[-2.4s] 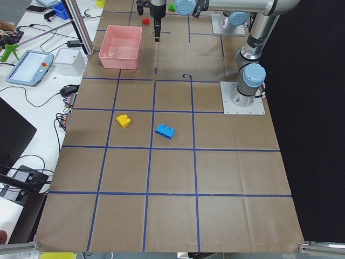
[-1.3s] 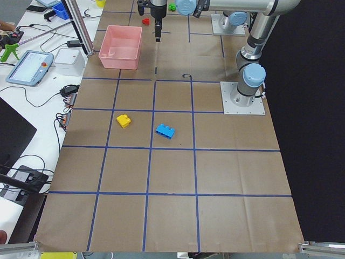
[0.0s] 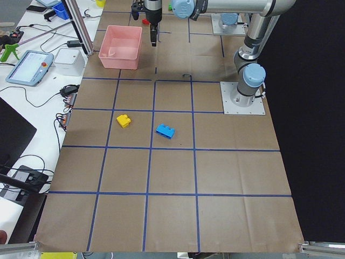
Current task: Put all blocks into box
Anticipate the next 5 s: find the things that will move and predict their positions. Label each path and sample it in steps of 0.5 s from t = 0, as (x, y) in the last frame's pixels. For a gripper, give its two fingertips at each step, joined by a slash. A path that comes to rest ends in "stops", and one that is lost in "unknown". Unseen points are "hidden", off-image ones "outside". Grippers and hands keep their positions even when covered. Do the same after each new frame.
blue block: (165, 131) (165, 131) (165, 131) (165, 131) (165, 131) (165, 131) (165, 131) (165, 132) (165, 132) (160, 119) (153, 104)
robot's left gripper: (153, 52)/(154, 40) (155, 85)/(159, 71) (162, 111)/(167, 97) (158, 124)/(165, 110) (158, 132)/(164, 118) (161, 133)/(168, 121) (160, 134)/(168, 123) (160, 136)/(168, 125) (161, 135)/(167, 127) (158, 133)/(164, 125) (149, 111)/(155, 102)
robot's right gripper: outside outside outside outside (175, 4)/outside (174, 6)/(174, 0) (173, 7)/(173, 1) (172, 8)/(173, 3) (172, 10)/(173, 4) (172, 10)/(173, 6) (171, 5)/(172, 4)

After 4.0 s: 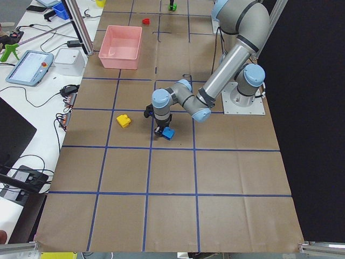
blue block: (165, 132) (159, 118) (153, 103) (143, 81) (123, 43) (123, 46) (124, 51) (126, 54) (128, 56) stops
green block: (172, 7) hidden hidden hidden hidden hidden hidden hidden (115, 47) stops
robot's left gripper: (161, 135)/(167, 128) (158, 132)/(164, 125) (148, 109)/(154, 100) (136, 82)/(139, 73) (121, 50)/(123, 42) (118, 36)/(120, 29) (122, 44)/(123, 37) (118, 45)/(120, 36) (114, 42)/(116, 31) (116, 54)/(119, 42) (116, 76)/(121, 63)
robot's right gripper: (172, 10)/(173, 4) (172, 10)/(173, 6) (171, 5)/(171, 4) outside outside outside (126, 14)/(126, 14) (122, 24)/(122, 23) (123, 23)/(121, 22) (130, 11)/(128, 9) outside

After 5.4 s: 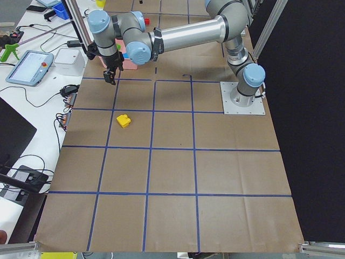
yellow block: (123, 120) (123, 120) (123, 120) (123, 120) (124, 120) (125, 120) (125, 112) (123, 99) (122, 86) (121, 72) (122, 59)
red block: (146, 22) (146, 22) (146, 22) (144, 14) (136, 16) (124, 23) (121, 30) (123, 38) (125, 45) (126, 48) (126, 48)
robot's left gripper: (114, 86)/(122, 74) (110, 98)/(124, 88) (108, 113)/(122, 105) (117, 122)/(130, 113) (121, 124)/(133, 116) (121, 124)/(133, 116) (123, 124)/(131, 118) (117, 119)/(125, 113) (117, 95)/(123, 88) (127, 71)/(129, 63) (128, 49)/(128, 41)
robot's right gripper: (143, 6)/outside (147, 20)/(148, 14) (149, 25)/(150, 19) (149, 21)/(149, 19) (144, 10)/(144, 8) (130, 19)/(130, 18) (124, 33)/(124, 32) (128, 28)/(128, 25) (145, 2)/outside outside outside

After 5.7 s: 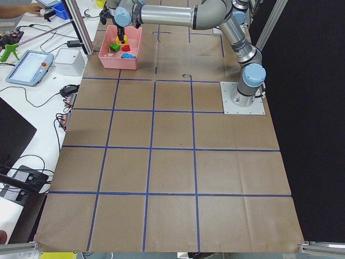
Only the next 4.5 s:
yellow block: (122, 40) (121, 48) (120, 56) (120, 58) stops
robot's left gripper: (124, 45)/(124, 38) (124, 51)/(124, 44) (122, 45)/(123, 36) (130, 40)/(133, 30) (148, 40)/(150, 29) (157, 38)/(158, 27) (160, 39)/(162, 28) stops

